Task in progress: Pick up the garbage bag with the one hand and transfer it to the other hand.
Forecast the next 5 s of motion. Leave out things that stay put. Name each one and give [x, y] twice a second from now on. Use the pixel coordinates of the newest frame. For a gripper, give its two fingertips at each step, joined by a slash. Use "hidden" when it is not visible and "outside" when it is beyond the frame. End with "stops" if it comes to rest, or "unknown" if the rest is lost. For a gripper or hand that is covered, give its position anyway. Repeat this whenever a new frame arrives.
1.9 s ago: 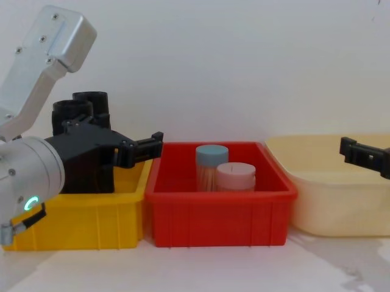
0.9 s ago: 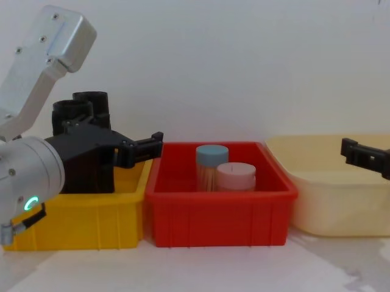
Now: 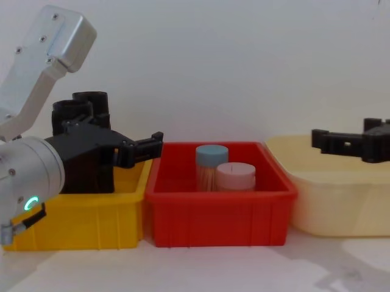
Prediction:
pink-lidded toothpick jar: [235, 195] [235, 195] [235, 195] [235, 195] [235, 195] [241, 176] [250, 143] [259, 110] [293, 77] [326, 96] [335, 151]
right gripper: [315, 140]/[367, 127] [268, 155]/[317, 135] [236, 160]/[284, 138] [215, 167]/[262, 144] [213, 177]/[259, 154] [218, 160]/[258, 141] [228, 126]/[259, 112] [239, 93]/[260, 84] [275, 57]/[293, 52] [307, 78]/[327, 72] [311, 121]/[345, 108]

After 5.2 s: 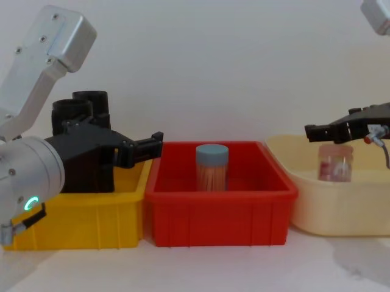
pink-lidded toothpick jar: [335, 173] [344, 174] [336, 173] stops
black garbage bag roll: [76, 159] [76, 159] [76, 159] [76, 159] [76, 159] [76, 159] [77, 155] [78, 150] [82, 132] [102, 73] [149, 58]
left gripper: [160, 145]/[105, 122] [160, 144]/[105, 122] [165, 142]/[110, 121] [130, 142]/[66, 124] [90, 129]/[29, 110] [82, 125]/[30, 110] [86, 123]/[45, 112] [90, 120]/[62, 113] [97, 104]/[79, 100] [122, 41]/[104, 41] [168, 25]/[151, 26]
right gripper: [309, 133]/[352, 117] [307, 142]/[353, 125] [307, 145]/[353, 127] stops

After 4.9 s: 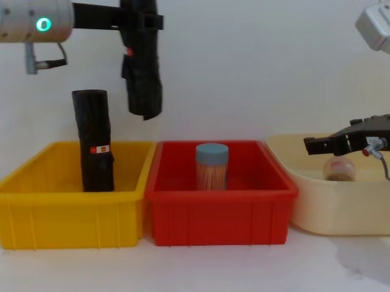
black garbage bag roll: [141, 57] [179, 66] [190, 70] [195, 71] [196, 71] [196, 71] [195, 71] [194, 71] [199, 74] [245, 74] [294, 86]
left gripper: [160, 23]/[144, 24] [197, 34]/[180, 35] [209, 38]/[192, 38] [213, 39]/[197, 39] [215, 39]/[198, 40] [215, 39]/[199, 40] [215, 40]/[199, 40] [215, 40]/[199, 40] [218, 40]/[196, 40] [227, 38]/[183, 40] [227, 38]/[183, 40]
right gripper: [307, 146]/[353, 127] [307, 146]/[353, 127] [294, 136]/[339, 118] [255, 122]/[298, 106] [214, 115]/[252, 102] [188, 111]/[220, 101] [175, 104]/[199, 96] [165, 96]/[182, 89] [175, 97]/[192, 91] [224, 97]/[240, 91] [275, 97]/[293, 91]

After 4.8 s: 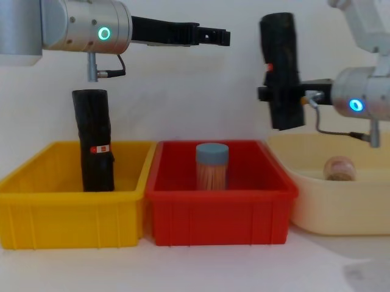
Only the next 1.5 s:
pink-lidded toothpick jar: [339, 173] [336, 173] [333, 173] [331, 173]
black garbage bag roll: [282, 71] [312, 108] [343, 145] [367, 175]
right gripper: [260, 94]/[277, 88] [297, 103]/[317, 95] [334, 112]/[358, 102] [364, 119]/[389, 108]

